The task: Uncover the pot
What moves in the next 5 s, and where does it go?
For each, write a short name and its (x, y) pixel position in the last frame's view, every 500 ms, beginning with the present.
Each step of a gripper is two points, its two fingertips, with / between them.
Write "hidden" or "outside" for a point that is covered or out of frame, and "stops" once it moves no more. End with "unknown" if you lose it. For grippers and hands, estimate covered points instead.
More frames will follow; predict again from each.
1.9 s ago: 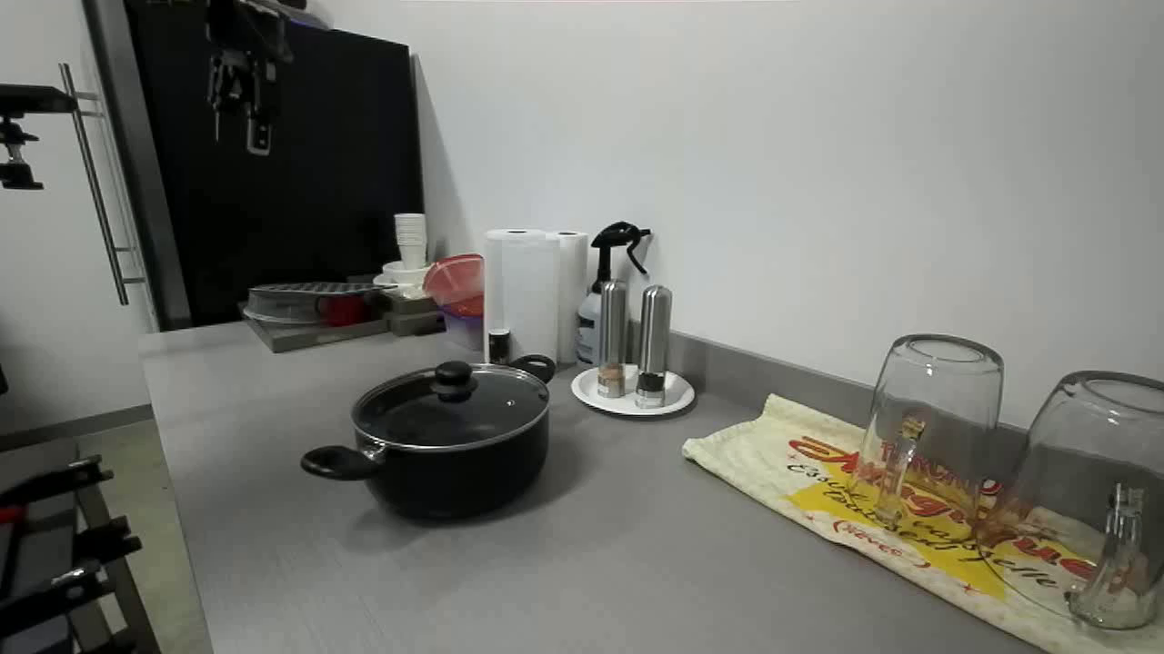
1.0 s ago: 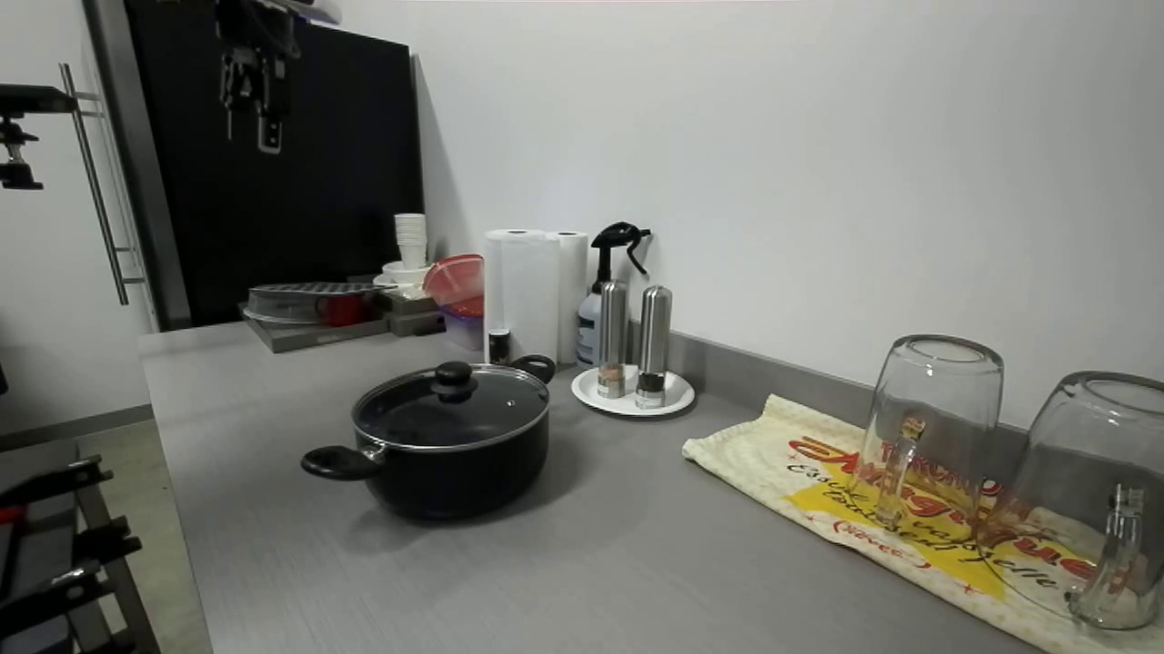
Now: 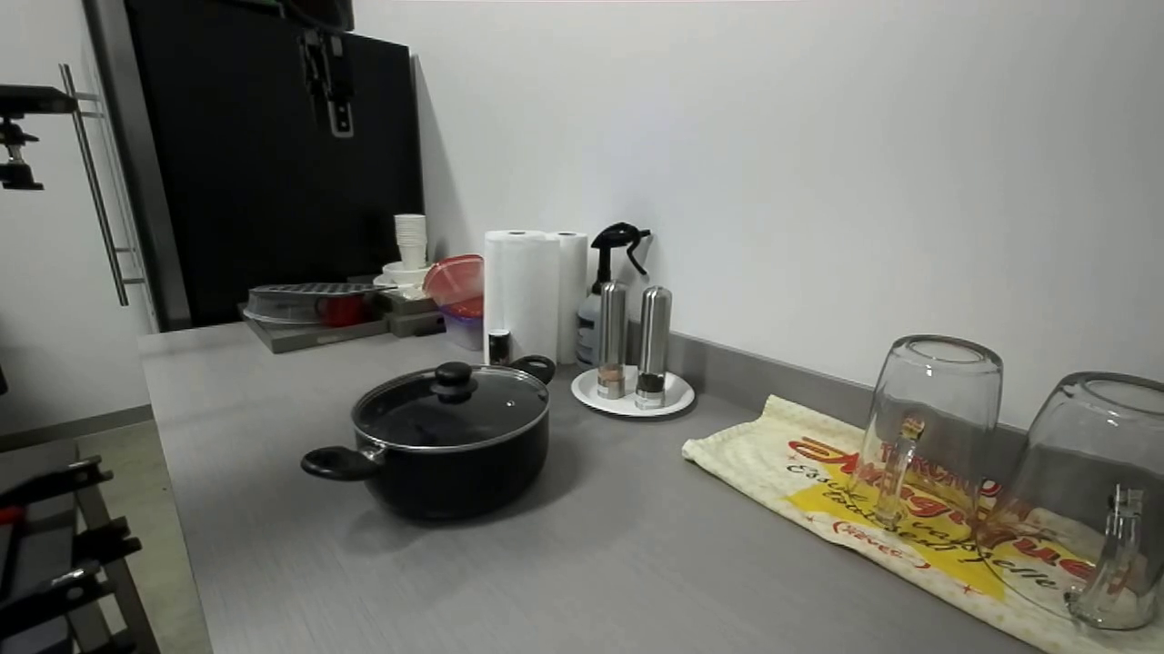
gripper: (347, 134)/(332, 127) (453, 154)/(447, 152) (463, 271)/(468, 264) (455, 325)/(470, 309) (433, 341)/(453, 321) (425, 358)/(449, 338) (422, 377)/(447, 356) (435, 375)/(460, 354) (436, 381)/(460, 360) (438, 388)/(461, 367) (445, 388)/(457, 377)

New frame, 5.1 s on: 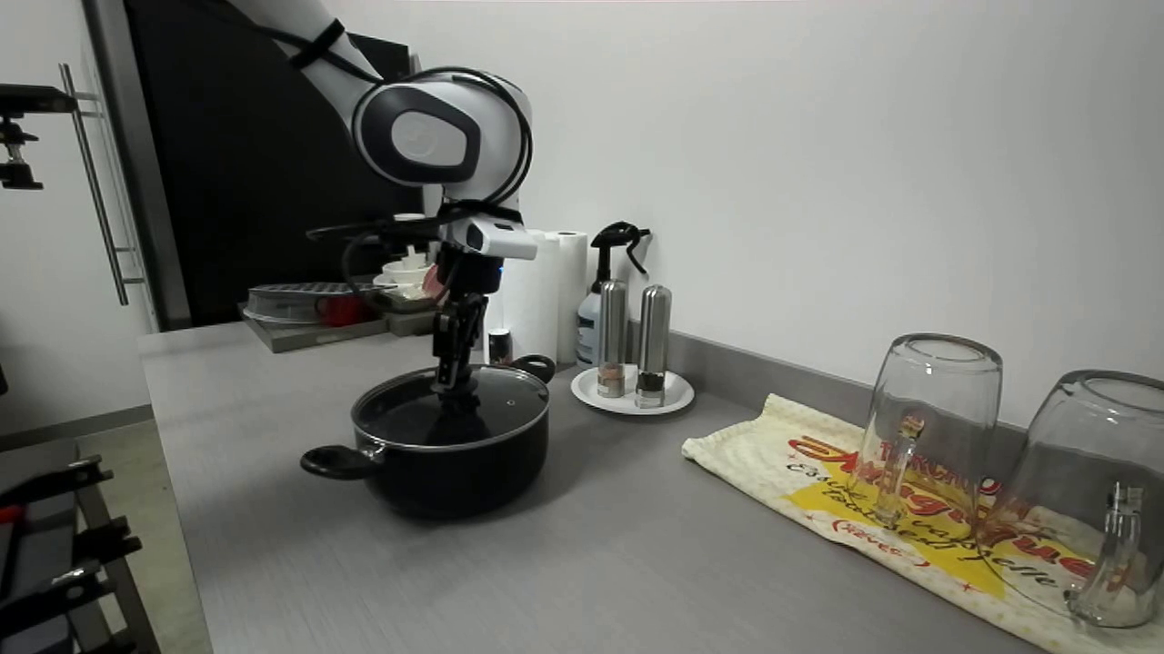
glass lid with black knob: (451, 403) (469, 355) (473, 233) (428, 205) (404, 238) (388, 304) (387, 327) (392, 343) (400, 357) (403, 367) (402, 372)
gripper: (445, 388)/(458, 377) (465, 338)/(476, 327) (468, 214)/(472, 208) (428, 184)/(424, 185) (408, 218)/(398, 219) (397, 289)/(385, 289) (398, 318)/(386, 316) (385, 328)/(374, 323) (403, 349)/(390, 345) (412, 355)/(399, 351) (410, 358)/(396, 356)

